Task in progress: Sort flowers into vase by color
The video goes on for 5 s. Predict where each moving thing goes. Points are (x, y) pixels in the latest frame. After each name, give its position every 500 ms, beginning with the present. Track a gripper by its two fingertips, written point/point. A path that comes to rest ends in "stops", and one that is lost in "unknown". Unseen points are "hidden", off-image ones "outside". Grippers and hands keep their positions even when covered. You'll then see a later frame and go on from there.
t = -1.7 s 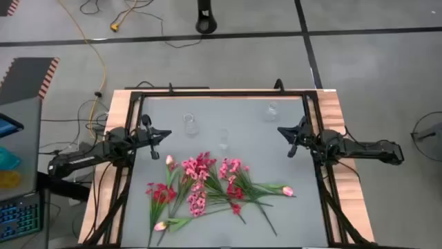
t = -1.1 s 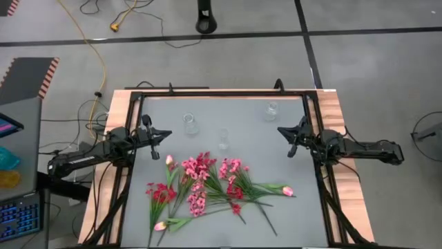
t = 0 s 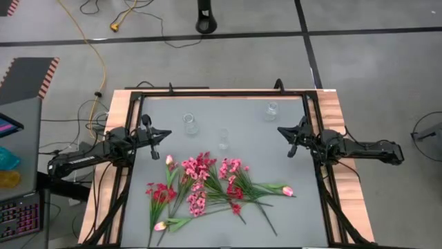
pale pink tulip: (170, 178) (170, 178) (170, 178) (170, 178) (170, 178) (170, 178) (170, 178) (170, 178) (170, 178) (171, 177) (174, 168)
robot's left gripper: (172, 133)/(172, 133) (171, 129)/(172, 131) (169, 123)/(172, 132) (163, 132)/(164, 140) (168, 172)/(172, 175) (159, 198)/(164, 202) (149, 209)/(155, 212) (147, 209)/(156, 215) (150, 210)/(160, 215) (153, 210)/(158, 213) (159, 201)/(159, 201)

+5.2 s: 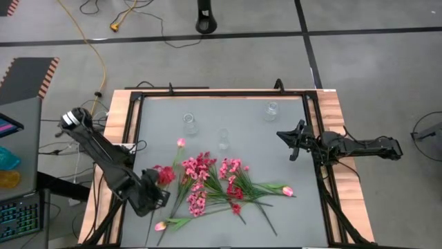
red flower bunch: (159, 194) (171, 168) (183, 151) (181, 125) (170, 89) (178, 91) (185, 93) (186, 101) (196, 105) stops
pale pink tulip: (175, 164) (183, 160) (190, 154) (193, 152) stops
robot's left gripper: (160, 196)/(160, 196) (174, 168)/(174, 168) (192, 161)/(193, 161) (197, 131)/(197, 131) (176, 91)/(177, 92) (183, 92)/(184, 92) (185, 96)/(187, 98) (180, 101)/(188, 108) (169, 117)/(176, 124) (175, 138)/(180, 145) (182, 140)/(187, 148)
robot's right gripper: (277, 133)/(277, 132) (277, 133)/(277, 132) (277, 133)/(277, 132) (277, 133)/(277, 132) (277, 133)/(277, 132) (277, 133)/(277, 132) (277, 133)/(277, 132) (277, 133)/(277, 132) (277, 133)/(277, 132) (279, 143)/(278, 134) (273, 158)/(271, 149)

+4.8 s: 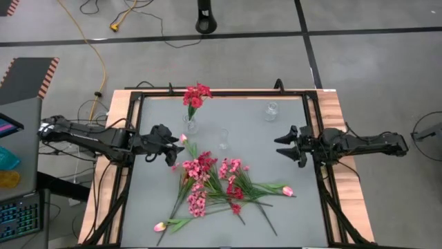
pink flower bunch: (242, 185) (242, 185) (242, 185) (242, 185) (242, 185) (244, 183) (248, 170) (255, 136) (268, 111) (281, 87) (285, 74)
robot's left gripper: (179, 140)/(184, 148) (185, 142)/(190, 150) (190, 145)/(195, 153) (192, 145)/(197, 154) (193, 145)/(197, 154) (193, 145)/(197, 154) (193, 145)/(198, 154) (193, 145)/(198, 153) stops
robot's right gripper: (276, 151)/(274, 142) (265, 167)/(263, 158) (250, 175)/(252, 167) (243, 182)/(247, 175) (242, 186)/(246, 179) (244, 182)/(245, 182) (247, 171)/(247, 171) (263, 128)/(263, 127) (280, 88)/(281, 88) (286, 75)/(287, 75) (290, 75)/(291, 75)

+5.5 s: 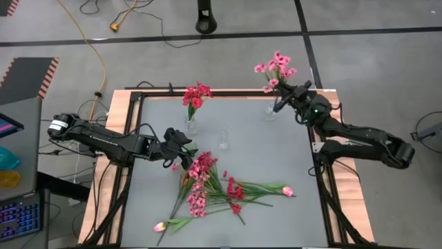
pale pink tulip: (193, 153) (193, 153) (193, 153) (193, 153) (193, 153) (193, 153) (193, 153) (193, 153) (196, 153) (200, 153) (205, 152)
pink flower bunch: (276, 77) (276, 79) (288, 76) (298, 77) (303, 80) stops
pink flower bunch: (186, 188) (186, 188) (186, 188) (186, 188) (186, 188) (186, 188) (186, 188) (188, 188) (190, 182) (192, 162) (194, 142)
pink tulip: (182, 221) (182, 221) (182, 221) (182, 221) (182, 221) (182, 221) (182, 221) (182, 222) (177, 220) (177, 212) (180, 207)
robot's left gripper: (192, 142)/(198, 150) (192, 142)/(198, 150) (192, 142)/(198, 150) (192, 142)/(198, 150) (194, 151)/(197, 160) (184, 177)/(187, 185) (177, 190)/(182, 197) (183, 194)/(187, 199) (184, 193)/(184, 193) (184, 174)/(184, 174) (188, 155)/(188, 155)
robot's right gripper: (277, 82)/(278, 81) (276, 83)/(278, 82) (280, 91)/(287, 87) (284, 107)/(291, 100) (274, 119)/(280, 111) (267, 138)/(270, 129) (257, 144)/(260, 135) (256, 143)/(259, 134) (256, 143)/(258, 133) (254, 142)/(257, 132) (251, 140)/(253, 130)

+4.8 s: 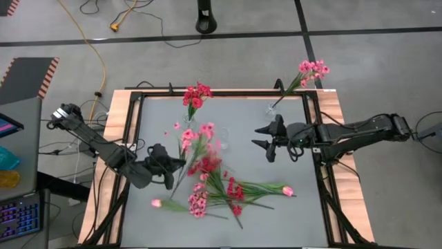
pink flower bunch: (193, 149) (195, 135) (209, 131) (233, 135) (244, 137) (243, 137) (258, 124) (279, 97) (292, 79) (290, 76) (285, 76)
robot's left gripper: (186, 162)/(186, 162) (191, 148)/(191, 148) (209, 144)/(209, 144) (230, 149)/(230, 149) (238, 151)/(239, 151) (239, 152)/(239, 155) (231, 148)/(233, 157) (224, 154)/(225, 162) stops
robot's right gripper: (252, 140)/(255, 131) (246, 143)/(248, 133) (234, 153)/(234, 143) (229, 159)/(228, 149) (230, 164)/(229, 157) (230, 160)/(230, 160) (241, 145)/(241, 144) (261, 111)/(262, 110) (274, 91)/(275, 90) (273, 88)/(274, 88) (269, 89)/(269, 88)

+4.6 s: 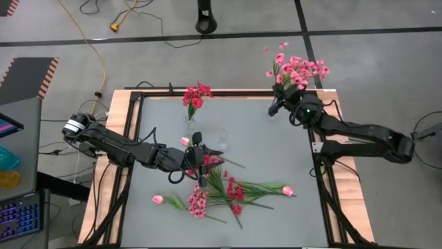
pink flower bunch: (289, 75) (284, 76) (280, 77) (273, 82) (267, 86) (261, 91) stops
robot's left gripper: (223, 154)/(224, 161) (223, 154)/(224, 161) (223, 154)/(224, 161) (223, 154)/(224, 161) (223, 154)/(224, 161) (223, 154)/(224, 161) (223, 154)/(224, 162) (221, 156)/(222, 163) (217, 164)/(218, 171) stops
robot's right gripper: (272, 87)/(272, 86) (268, 90)/(268, 89) (269, 90)/(270, 90) (268, 94)/(271, 92) (270, 100)/(277, 95) (274, 97)/(281, 93) (275, 94)/(282, 89) (279, 107)/(285, 101) (274, 130)/(278, 123) (268, 171)/(270, 162) (265, 193)/(266, 185)

